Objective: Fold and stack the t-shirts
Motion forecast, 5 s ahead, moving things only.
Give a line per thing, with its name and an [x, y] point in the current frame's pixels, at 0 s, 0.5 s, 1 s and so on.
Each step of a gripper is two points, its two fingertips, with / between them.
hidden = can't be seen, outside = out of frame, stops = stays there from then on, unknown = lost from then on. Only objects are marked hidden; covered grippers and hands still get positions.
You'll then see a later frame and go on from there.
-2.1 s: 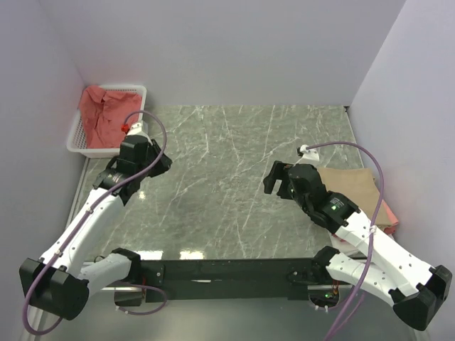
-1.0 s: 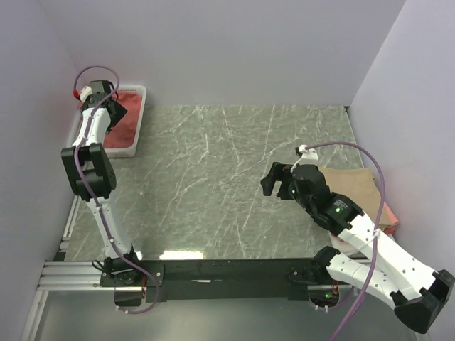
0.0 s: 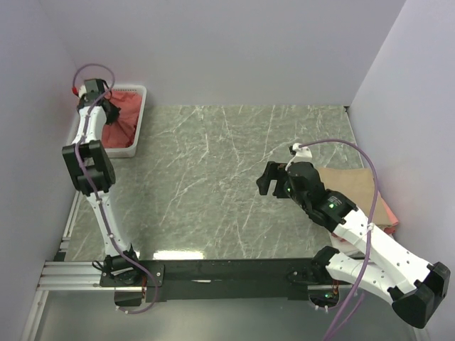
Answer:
red t-shirt: [109, 117] [108, 94] [122, 91] [165, 127] [222, 165] [225, 164] [225, 164] [225, 164] [223, 161] [215, 141] [213, 133]
robot's left gripper: [117, 118]/[117, 118] [87, 44]/[87, 44] [74, 11]/[74, 11] [167, 66]/[167, 66] [246, 160]/[255, 158] [171, 140]/[177, 134] [170, 148]/[175, 144] [170, 156]/[173, 153] [170, 150]/[170, 150] [128, 103]/[128, 103] [112, 84]/[112, 84]
robot's right gripper: [258, 181]/[280, 181] [253, 182]/[275, 182] [252, 180]/[273, 179] [250, 179]/[271, 178] [256, 175]/[277, 176] [240, 178]/[257, 179] [238, 189]/[255, 188] [242, 195]/[258, 195] [258, 185]/[258, 185] [303, 140]/[303, 140] [311, 126]/[311, 126]

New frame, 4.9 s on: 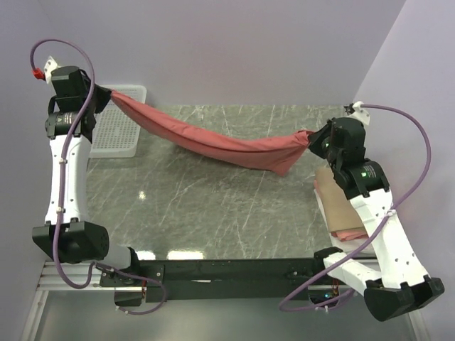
red t-shirt: [213, 140] [215, 113] [224, 106] [230, 132] [230, 133] [230, 133] [230, 133] [222, 139] [211, 146] stops
robot's left gripper: [109, 90]/[109, 90] [121, 39]/[121, 39] [120, 89]/[120, 89] [139, 182]/[142, 176] [145, 169]/[148, 163] [146, 178]/[148, 172] [141, 176]/[145, 168] [144, 172]/[144, 172] [127, 188]/[127, 188] [126, 192]/[126, 192] [130, 192]/[130, 192]
robot's right gripper: [312, 136]/[312, 136] [303, 74]/[303, 74] [301, 107]/[305, 113] [276, 169]/[286, 177] [256, 151]/[267, 156] [255, 152]/[266, 157] [255, 153]/[266, 158] [255, 153]/[266, 158] [258, 152]/[268, 156] [240, 123]/[250, 126] [220, 127]/[231, 127]

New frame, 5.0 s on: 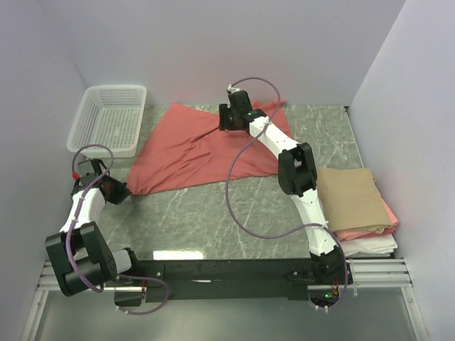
red t-shirt: [211, 147] [211, 147] [211, 147] [211, 147] [211, 147] [211, 147] [212, 146] [213, 146] [213, 156] stops
robot's right gripper: [220, 127]/[231, 127] [223, 133]/[233, 132] [210, 139]/[219, 139] [209, 144]/[218, 143] [208, 147]/[215, 147] [213, 150]/[215, 150] [221, 147]/[221, 147] [245, 160]/[245, 160] [233, 215]/[244, 216] [223, 174]/[234, 174] [230, 169]/[239, 168]

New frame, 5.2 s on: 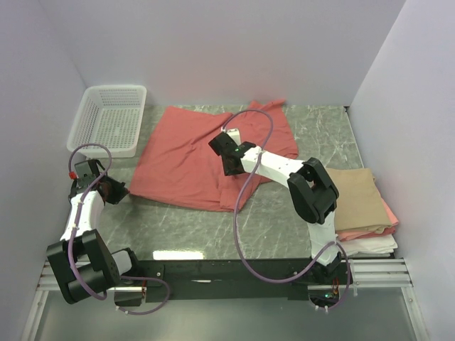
red t-shirt: [213, 156] [214, 157] [217, 161] [221, 166] [221, 166] [221, 166] [222, 160] [225, 150] [224, 158] [217, 151] [215, 121]
robot's left gripper: [127, 191]/[127, 191] [127, 191]/[127, 191] [126, 191]/[126, 191] [126, 192]/[126, 192] [126, 192]/[126, 192] [126, 192]/[126, 192] [127, 192]/[127, 192] [120, 167]/[120, 167] [85, 107]/[85, 107] [95, 62]/[95, 62] [106, 25]/[106, 25]
robot's right gripper: [232, 171]/[238, 170] [250, 180]/[250, 180] [277, 207]/[277, 207] [276, 223]/[288, 229] [282, 214]/[291, 221] [281, 218]/[287, 223] [287, 207]/[287, 207] [311, 146]/[311, 146] [362, 123]/[362, 123] [323, 64]/[323, 64] [311, 22]/[311, 22]

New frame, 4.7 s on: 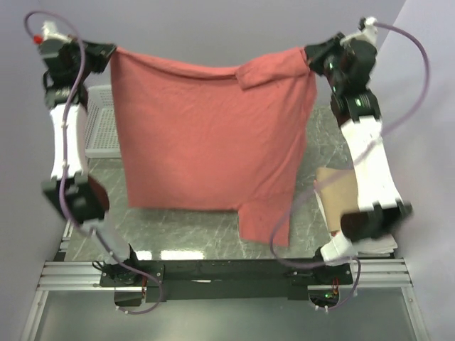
red t-shirt: [212, 141] [217, 112] [223, 122] [223, 151] [223, 160] [223, 163] [223, 164] [223, 162] [223, 161] [223, 156] [223, 152]
robot's left gripper: [112, 45]/[112, 45] [103, 32]/[103, 32] [135, 117]/[135, 117] [139, 178]/[139, 178] [131, 192]/[131, 192] [134, 198]/[134, 198] [135, 198]/[135, 198] [135, 198]/[135, 198] [139, 186]/[139, 186] [142, 172]/[142, 172] [142, 164]/[142, 164]
robot's right gripper: [308, 46]/[308, 46] [311, 33]/[311, 33] [292, 129]/[292, 129] [290, 184]/[290, 184] [294, 204]/[294, 204] [284, 211]/[293, 216] [280, 207]/[288, 211] [281, 206]/[281, 206] [285, 189]/[285, 189] [288, 169]/[288, 169] [294, 150]/[294, 150]

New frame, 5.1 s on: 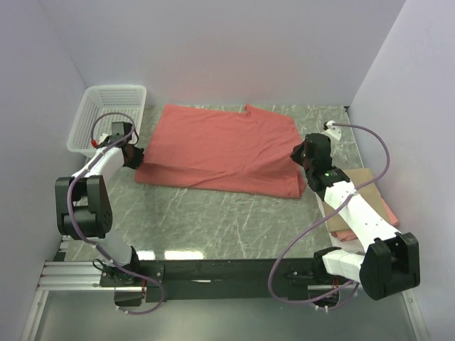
robot's left gripper: [141, 161]/[141, 161] [143, 158]/[143, 158] [146, 157]/[146, 157] [147, 156]/[147, 156] [146, 154]/[146, 154] [148, 152]/[148, 152] [148, 152]/[152, 145] [154, 153]/[158, 146] [170, 158]/[174, 152] [167, 150]/[173, 145] [165, 161]/[171, 157]
robot's right gripper: [296, 148]/[296, 148] [298, 146]/[298, 146] [297, 149]/[297, 149] [298, 148]/[298, 148] [300, 148]/[300, 148] [301, 148]/[301, 148] [299, 149]/[299, 149] [288, 150]/[288, 150] [280, 179]/[287, 182] [270, 148]/[277, 151] [262, 159]/[269, 162]

